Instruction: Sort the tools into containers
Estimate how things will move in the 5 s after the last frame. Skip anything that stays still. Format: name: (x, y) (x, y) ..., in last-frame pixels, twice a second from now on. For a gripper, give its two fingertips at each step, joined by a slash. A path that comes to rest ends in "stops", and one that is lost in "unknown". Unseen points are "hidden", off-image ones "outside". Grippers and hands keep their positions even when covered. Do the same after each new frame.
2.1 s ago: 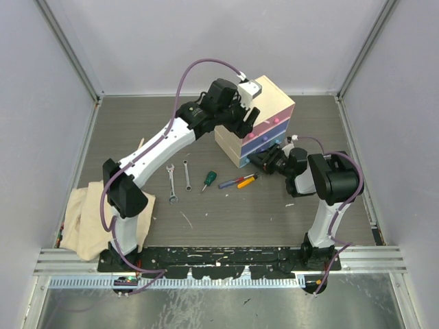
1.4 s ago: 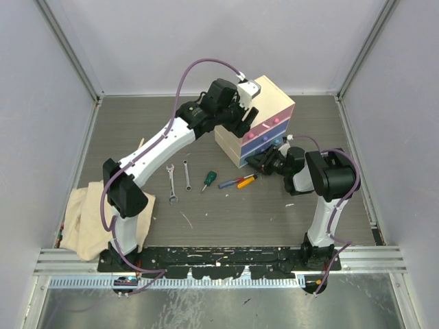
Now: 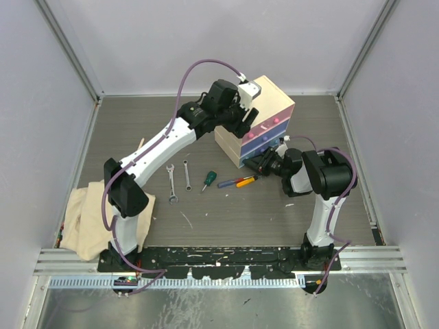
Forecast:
robot's right gripper: (244, 161)/(245, 163) (246, 170)/(247, 170) (248, 174)/(250, 176) (254, 164)/(260, 165) (252, 160)/(262, 166) (253, 152)/(264, 161) (251, 152)/(262, 161) (252, 153)/(261, 161) (251, 152)/(259, 158) (253, 151)/(256, 154) (256, 152)/(261, 157)

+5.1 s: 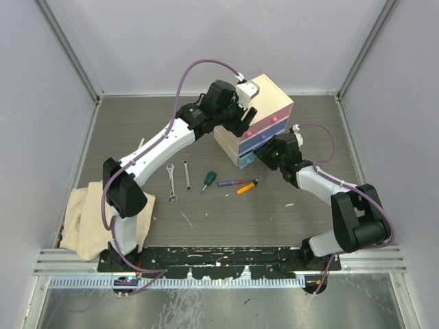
light blue drawer: (244, 158) (244, 158) (244, 158) (246, 160) (248, 162) (250, 164) (253, 167) stops
orange screwdriver: (248, 186) (248, 186) (248, 186) (248, 186) (248, 186) (248, 186) (250, 191) (252, 197) (254, 201) stops
robot's left gripper: (234, 115)/(247, 127) (233, 115)/(247, 127) (234, 115)/(247, 127) (233, 115)/(247, 127) (233, 115)/(247, 127) (233, 115)/(247, 127) (233, 115)/(247, 127) (233, 115)/(247, 127) (233, 115)/(247, 127) (232, 114)/(246, 126) (209, 105)/(228, 118)
robot's right gripper: (254, 152)/(261, 158) (251, 152)/(258, 159) (250, 151)/(256, 158) (250, 152)/(255, 156) (254, 155)/(258, 158) (261, 163)/(265, 165) (266, 168)/(270, 171) (268, 171)/(272, 173) (271, 166)/(278, 171) (268, 166)/(278, 169) (259, 178)/(270, 184)

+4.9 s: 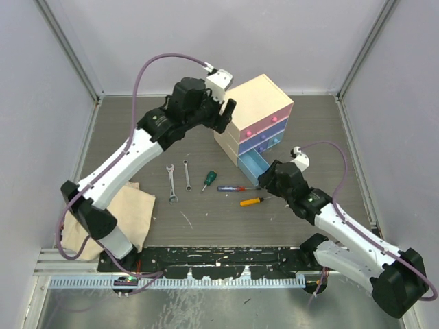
orange screwdriver: (253, 201) (253, 201) (253, 201) (254, 203) (255, 205) (267, 194) (276, 181) (255, 174) (223, 168) (205, 159) (202, 158)
robot's left gripper: (212, 105)/(231, 117) (181, 126)/(201, 137) (169, 129)/(190, 138) (168, 129)/(189, 137) (167, 129)/(188, 137) (167, 129)/(188, 137) (166, 129)/(187, 136) (171, 131)/(191, 138) (184, 134)/(201, 135) (198, 139)/(207, 138) (204, 138)/(205, 138)
robot's right gripper: (260, 177)/(271, 182) (256, 190)/(267, 200) (250, 191)/(260, 202) (248, 196)/(258, 206) (250, 200)/(255, 204) (263, 203)/(266, 206) (271, 188)/(275, 190) (258, 184)/(263, 183) (225, 171)/(228, 170) (201, 161)/(204, 159) (201, 160)/(205, 157)

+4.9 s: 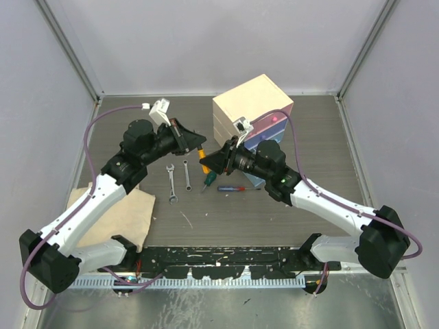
orange screwdriver: (202, 158) (203, 157) (206, 156) (227, 156) hidden hidden hidden hidden hidden hidden hidden
robot's left gripper: (204, 138)/(204, 138) (203, 137)/(204, 137) (201, 138)/(206, 137) (181, 122)/(196, 121) (163, 126)/(181, 126) (159, 130)/(178, 130) stops
robot's right gripper: (201, 160)/(205, 157) (200, 164)/(204, 161) (205, 166)/(208, 165) (235, 169)/(239, 167) (256, 177)/(260, 176) (259, 176)/(263, 174) (259, 176)/(263, 174) (259, 172)/(263, 170) stops

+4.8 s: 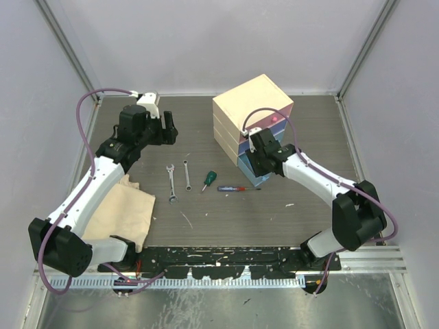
blue and red screwdriver: (235, 188) (235, 188) (235, 188) (235, 188) (234, 188) (233, 186) (246, 178) (258, 170) (258, 165) hidden (252, 160)
robot's right gripper: (256, 171)/(262, 169) (255, 162)/(268, 157) (233, 194)/(239, 183) (241, 192)/(245, 180) (240, 190)/(242, 184) (239, 196)/(240, 193) (249, 181)/(251, 179) (265, 174)/(267, 171) (265, 170)/(267, 168) (259, 169)/(263, 164) (261, 163)/(267, 158)

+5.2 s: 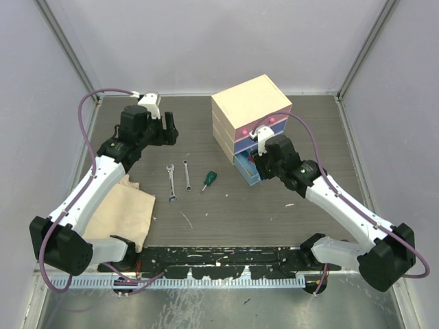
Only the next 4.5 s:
stubby green screwdriver: (209, 180) (209, 180) (209, 180) hidden hidden hidden hidden hidden (247, 160) (247, 157)
robot's right gripper: (257, 168)/(265, 164) (227, 181)/(241, 177) (201, 177)/(225, 175) (196, 178)/(217, 179) (200, 180)/(216, 184) (206, 181)/(215, 183) (212, 192)/(218, 190) (233, 173)/(239, 170) (249, 167)/(255, 164) (247, 162)/(253, 159)

